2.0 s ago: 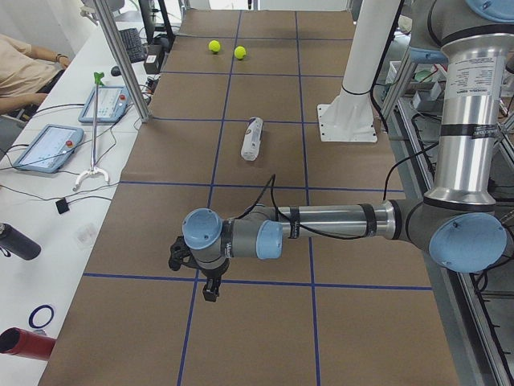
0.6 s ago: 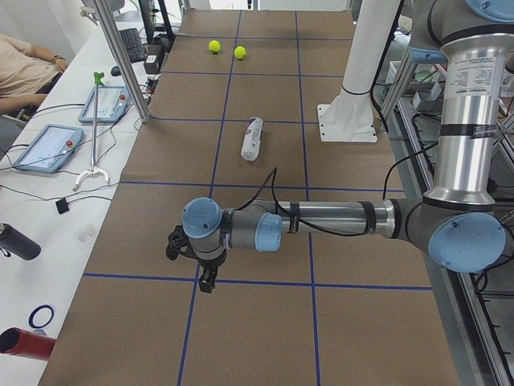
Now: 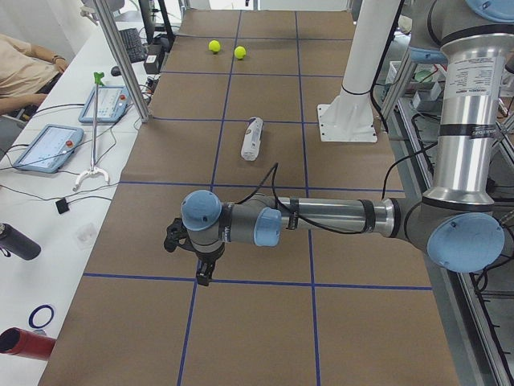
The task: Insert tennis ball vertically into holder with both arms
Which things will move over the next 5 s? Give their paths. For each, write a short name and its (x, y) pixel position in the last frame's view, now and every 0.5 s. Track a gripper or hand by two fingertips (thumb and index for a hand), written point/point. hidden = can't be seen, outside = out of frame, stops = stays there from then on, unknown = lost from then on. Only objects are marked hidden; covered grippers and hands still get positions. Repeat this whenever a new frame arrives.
robot's left gripper: (208, 278)/(218, 250) (197, 265)/(209, 238) (184, 257)/(199, 231) (172, 249)/(189, 224) (160, 229)/(178, 206) (165, 184)/(188, 171) (175, 140)/(197, 133) (194, 118)/(216, 113) (218, 107)/(238, 104) (232, 105)/(252, 104) (236, 106)/(255, 104)

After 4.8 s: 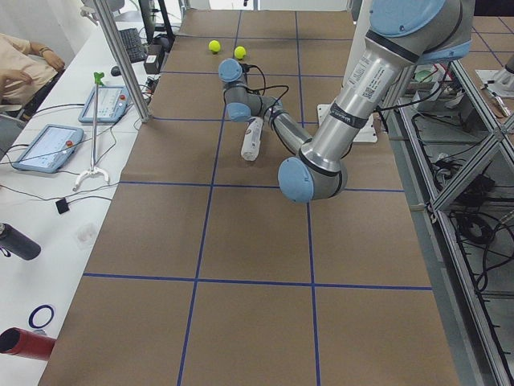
white tennis ball can: (252, 139) (252, 139) (252, 139) (252, 139) (252, 139) (253, 139) (254, 140) (255, 140) (253, 139) (253, 126) (254, 109)
robot's left gripper: (235, 105)/(254, 104) (239, 109)/(258, 109) (243, 116)/(261, 116) (246, 119)/(264, 120) (248, 120)/(265, 122) (249, 122)/(267, 124) (250, 125)/(267, 128) (250, 127)/(267, 130) (249, 127)/(265, 130) (249, 120)/(263, 122) (250, 91)/(264, 94)

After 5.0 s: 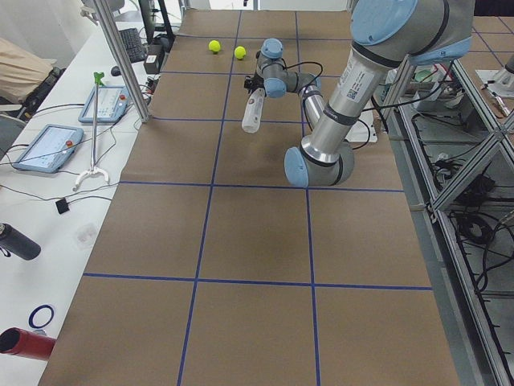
white tennis ball can: (254, 110) (258, 87) (256, 74) (249, 72) (243, 88) (245, 91) (248, 95) (250, 98) stops
person's left hand: outside outside outside outside (3, 37)/(1, 43) (25, 47)/(24, 53) (47, 56)/(47, 63) (64, 64)/(65, 71) stops
robot's left gripper: (250, 93)/(264, 96) (252, 64)/(267, 63) (246, 48)/(261, 45) (237, 52)/(252, 47) (232, 70)/(246, 65) (234, 79)/(248, 74) (239, 81)/(253, 76) stops
robot's right gripper: (246, 6)/outside (246, 6)/outside (245, 6)/outside (245, 6)/outside (245, 6)/outside (245, 6)/outside (245, 6)/outside (245, 6)/outside (245, 6)/outside (242, 8)/(242, 2) (239, 23)/(240, 18)

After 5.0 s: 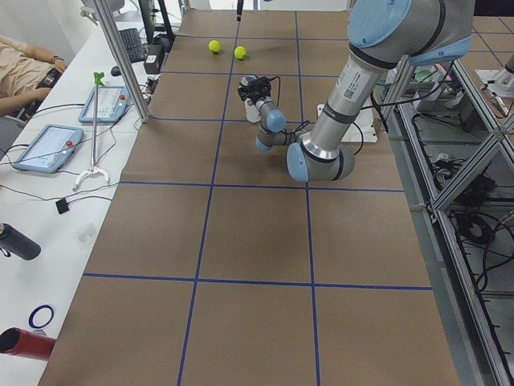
yellow tennis ball: (239, 52) (239, 52) (239, 52) (239, 52) (239, 52) (236, 48) (233, 44) (238, 52) (244, 62) (247, 71) (250, 83)
robot's right gripper: (239, 22)/(241, 17) (238, 42)/(240, 35) (237, 52)/(239, 45) (239, 57)/(240, 49) (239, 57)/(240, 51) (238, 54)/(238, 49) (232, 47)/(234, 42) (234, 55)/(239, 52) (243, 66)/(248, 63) (246, 72)/(251, 67) (246, 71)/(252, 65)

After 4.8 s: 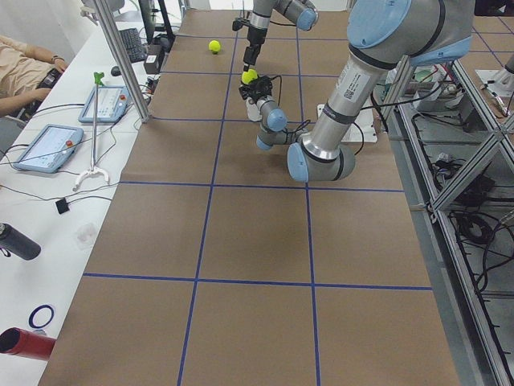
yellow tennis ball: (249, 77) (251, 93) (254, 110) (255, 114) stops
robot's right gripper: (246, 71)/(252, 65) (246, 71)/(252, 65) (246, 71)/(252, 65) (243, 66)/(249, 60) (235, 45)/(238, 37) (223, 27)/(224, 18) (215, 28)/(214, 19) (214, 33)/(213, 25) (216, 37)/(215, 29) (215, 41)/(214, 32) (215, 44)/(215, 36)

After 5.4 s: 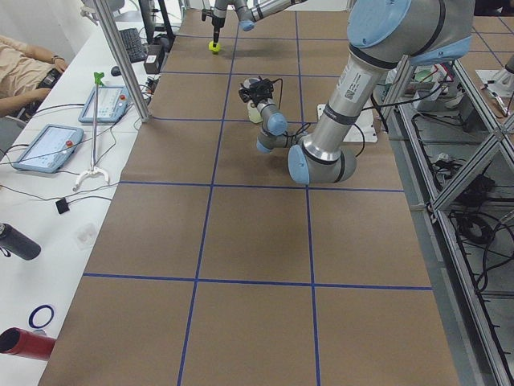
yellow tennis ball: (214, 47) (214, 47) (212, 41) (210, 35) (217, 31) (224, 28) (232, 31) (241, 45) (246, 54) (248, 62) (250, 69)
robot's right gripper: (215, 47)/(216, 39) (216, 50)/(217, 43) (214, 48)/(215, 43) (211, 38)/(212, 34) (217, 23)/(219, 19) (223, 22)/(227, 19) (232, 33)/(237, 31) (240, 48)/(245, 45) (247, 60)/(253, 57) (249, 67)/(254, 63) (249, 72)/(254, 68)

